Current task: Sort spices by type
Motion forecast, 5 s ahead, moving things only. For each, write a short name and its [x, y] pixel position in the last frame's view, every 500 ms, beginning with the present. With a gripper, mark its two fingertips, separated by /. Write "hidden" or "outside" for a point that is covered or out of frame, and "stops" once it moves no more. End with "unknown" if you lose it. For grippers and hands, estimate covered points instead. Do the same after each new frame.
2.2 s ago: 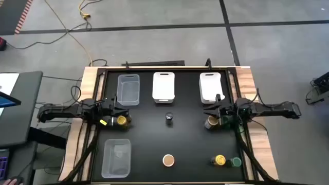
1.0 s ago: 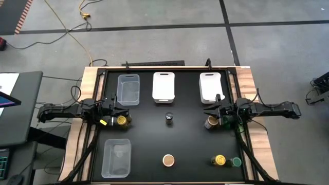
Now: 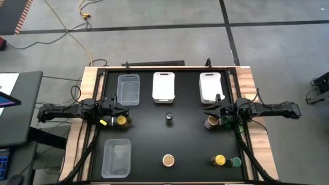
robot's right gripper: [204, 113]/[203, 109] [204, 113]/[203, 109] [204, 113]/[203, 109] [204, 112]/[203, 109] [206, 109]/[206, 105] [222, 103]/[222, 99] [223, 104]/[223, 97] [221, 108]/[219, 95] [223, 109]/[220, 95] [223, 109]/[221, 95] [217, 115]/[214, 102]

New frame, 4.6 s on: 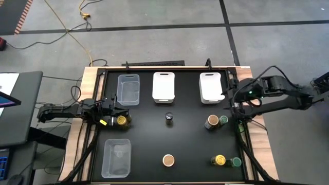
spice jar with brown lid: [211, 122] [211, 122] [211, 123] [210, 121] [207, 117] stops
robot's right gripper: [222, 110]/[220, 95] [217, 117]/[213, 103] [214, 124]/[209, 111] [214, 127]/[209, 115] [212, 126]/[208, 113] [212, 126]/[207, 113] [211, 126]/[208, 113] [213, 125]/[217, 113] [213, 119]/[222, 112] [216, 118]/[227, 114] [217, 121]/[228, 116]

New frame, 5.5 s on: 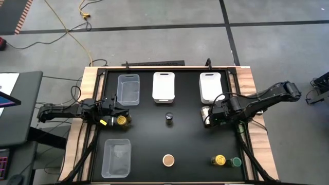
spice bottle with green cap: hidden hidden hidden hidden hidden hidden [214, 82] [209, 83] [207, 83] stops
robot's right gripper: [217, 124]/[228, 119] [219, 124]/[227, 120] [220, 124]/[226, 121] [218, 124]/[224, 121] [221, 114]/[228, 111] [219, 91]/[224, 87] [215, 83]/[218, 77] [210, 86]/[210, 79] stops

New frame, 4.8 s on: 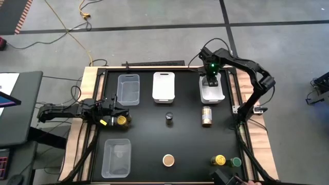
robot's right gripper: [208, 83]/[207, 77] [208, 85]/[208, 79] [207, 84]/[207, 78] [208, 83]/[207, 77] [208, 83]/[207, 77] [208, 83]/[207, 77] [208, 83]/[207, 76] [208, 83]/[208, 76] [208, 80]/[207, 73] [207, 79]/[209, 71] [200, 86]/[204, 80]

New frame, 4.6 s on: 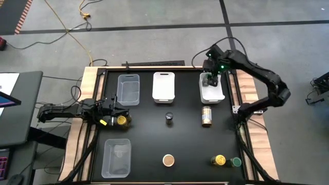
robot's left gripper: [130, 111]/[130, 111] [130, 111]/[130, 111] [130, 111]/[130, 111] [130, 111]/[130, 111] [130, 109]/[130, 109] [130, 98]/[130, 98] [140, 101]/[140, 101] [143, 109]/[143, 109] [145, 107]/[147, 110] [136, 94]/[141, 98] [120, 106]/[127, 109]
robot's right gripper: [207, 79]/[209, 71] [200, 87]/[203, 81] [197, 89]/[201, 83] [198, 98]/[202, 92] [195, 97]/[198, 90] [198, 98]/[201, 91] [200, 109]/[201, 103] [197, 110]/[198, 105] stops

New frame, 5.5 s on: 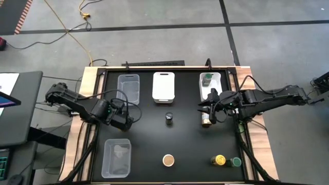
robot's left gripper: [117, 116]/[124, 118] [117, 115]/[124, 118] [116, 114]/[124, 118] [116, 115]/[124, 120] [117, 118]/[125, 123] [117, 117]/[124, 123] [117, 119]/[124, 125] [118, 120]/[124, 125] [118, 121]/[123, 126] [110, 121]/[116, 125] [113, 104]/[119, 108]

